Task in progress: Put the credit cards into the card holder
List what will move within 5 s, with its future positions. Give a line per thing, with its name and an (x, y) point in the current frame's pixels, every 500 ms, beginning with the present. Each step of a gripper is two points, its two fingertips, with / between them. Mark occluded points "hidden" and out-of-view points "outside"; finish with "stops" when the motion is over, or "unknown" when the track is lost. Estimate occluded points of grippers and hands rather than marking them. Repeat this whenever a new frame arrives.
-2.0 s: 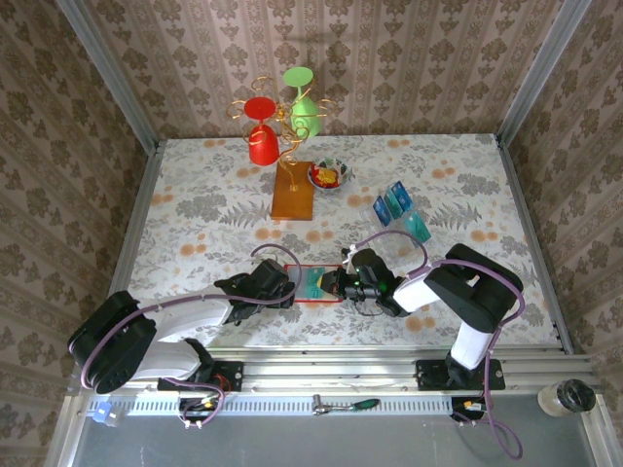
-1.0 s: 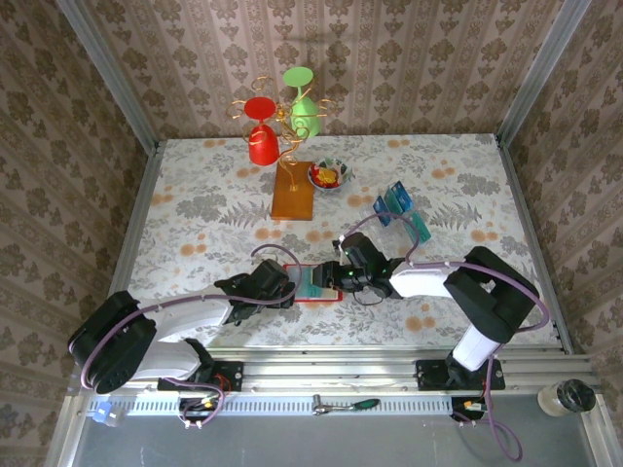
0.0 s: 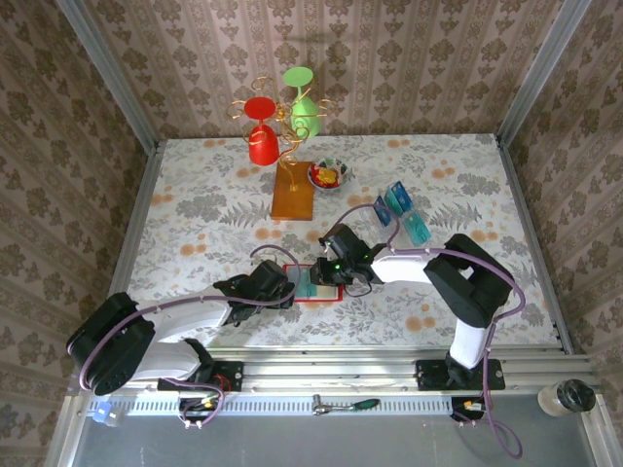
robot's left gripper: (252, 285)/(286, 289) (250, 284)/(284, 287) (243, 283)/(277, 284) (242, 285)/(276, 287) (244, 285)/(278, 287) (238, 283)/(272, 283) (236, 282)/(270, 283) (237, 283)/(271, 283) (237, 283)/(272, 283) (253, 274)/(287, 276) (271, 273)/(304, 278)
robot's right gripper: (312, 279)/(315, 279) (307, 280)/(310, 281) (311, 277)/(312, 277) (310, 282)/(311, 282) (306, 283)/(306, 283) (306, 279)/(306, 279) (309, 277)/(309, 277) (309, 281)/(309, 281) (308, 280)/(308, 280) (325, 264)/(327, 264) (329, 267)/(330, 267)

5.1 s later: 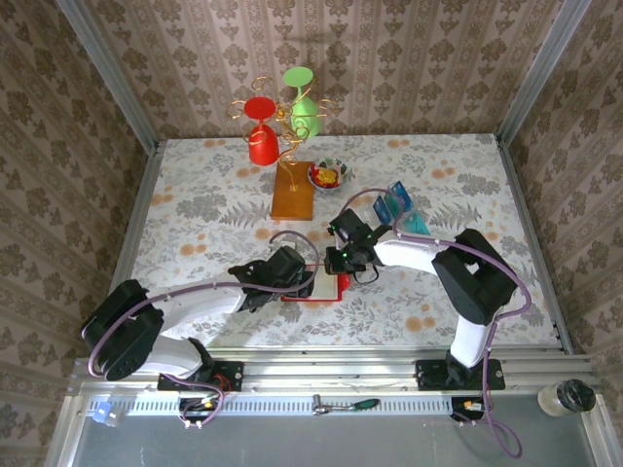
robot's left gripper: (272, 273)/(305, 278) (276, 272)/(309, 278) (278, 274)/(310, 280) (277, 278)/(308, 284) (277, 279)/(307, 285) (277, 278)/(307, 285) (277, 278)/(307, 284) (265, 269)/(299, 273) (239, 270)/(273, 269) stops
robot's right gripper: (329, 268)/(330, 268) (323, 272)/(324, 272) (322, 272)/(322, 272) (317, 271)/(324, 271) (319, 272)/(334, 273) (318, 271)/(333, 273) (316, 272)/(329, 273) (307, 267)/(324, 270) (283, 268)/(302, 270) (278, 271)/(297, 273) (289, 264)/(301, 266)

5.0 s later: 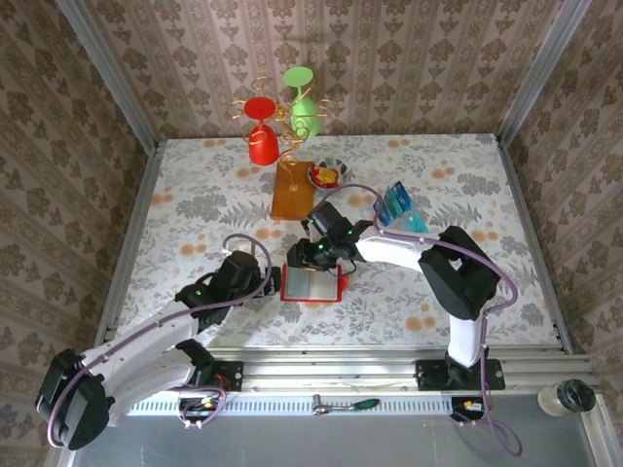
blue credit card: (382, 210) (382, 210) (382, 210) (382, 210) (382, 210) (382, 210) (382, 211) (382, 211) (382, 209) (378, 200) (354, 221)
robot's left gripper: (239, 272)/(273, 272) (243, 273)/(277, 273) (248, 275)/(281, 276) stops
robot's right gripper: (290, 264)/(301, 266) (299, 276)/(303, 277) (299, 270)/(305, 271) (344, 212)/(355, 213) (374, 206)/(385, 203) (381, 206)/(391, 203) (380, 209)/(388, 207) (381, 208)/(388, 207) (382, 207)/(386, 206) (381, 201)/(381, 201) (356, 205)/(356, 205)

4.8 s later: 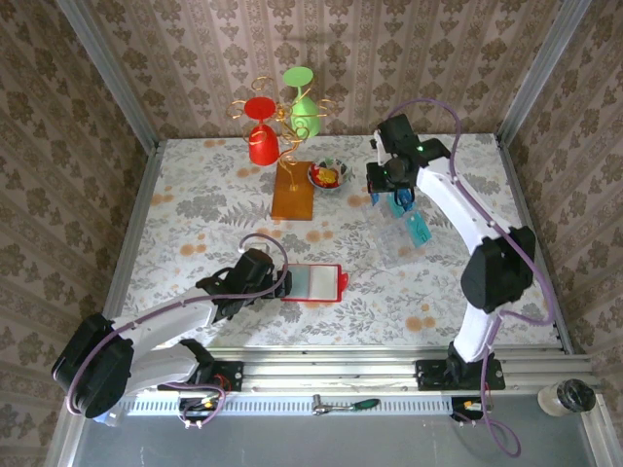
blue credit card: (374, 192) (323, 265) (310, 268) (309, 273) (307, 275) (306, 275) (305, 274) (307, 273) (311, 271) (314, 269) (316, 268)
robot's right gripper: (375, 184)/(375, 184) (328, 259)/(328, 259) (313, 263)/(313, 263) (314, 270)/(314, 270) (312, 271)/(312, 271) (311, 271)/(311, 271) (310, 271)/(310, 271) (314, 266)/(314, 266) (325, 270)/(325, 270) stops

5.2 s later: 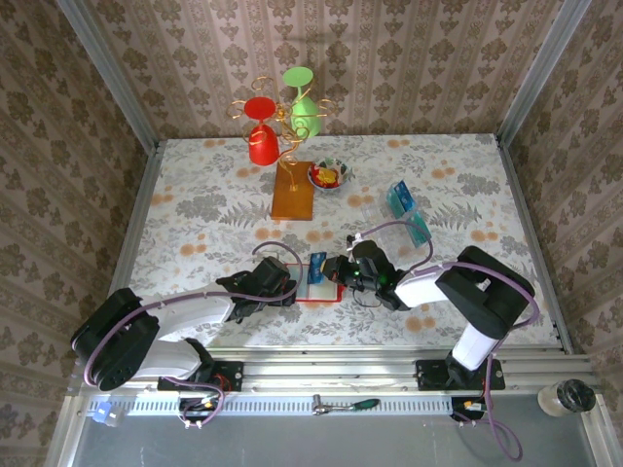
blue credit card: (316, 268) (316, 269) (316, 270) (316, 272) (315, 274) (314, 276) (314, 278) (314, 280) stops
robot's right gripper: (323, 266)/(323, 266) (322, 267)/(322, 267) (323, 269)/(323, 269) (321, 270)/(321, 270) (321, 274)/(321, 274) (322, 276)/(322, 276) (321, 278)/(321, 278) (322, 280)/(322, 280) (321, 282)/(321, 282) (319, 282)/(319, 282) (310, 278)/(316, 281)

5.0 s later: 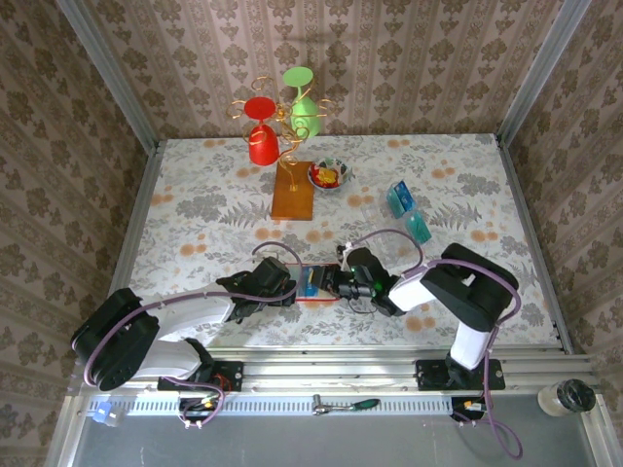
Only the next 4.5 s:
blue credit card: (310, 281) (310, 281) (303, 281) (297, 281) stops
robot's left gripper: (254, 283)/(287, 287) (253, 284)/(286, 287) (252, 284)/(285, 287) (251, 282)/(285, 285) (237, 279)/(270, 278) (237, 285)/(270, 284) stops
robot's right gripper: (310, 278)/(316, 281) (315, 268)/(319, 269) (313, 279)/(315, 280) (303, 278)/(304, 278) (308, 276)/(309, 277) (305, 275)/(305, 275) (307, 278)/(308, 278) (305, 277)/(305, 277) (302, 278)/(302, 278) (307, 283)/(307, 283)

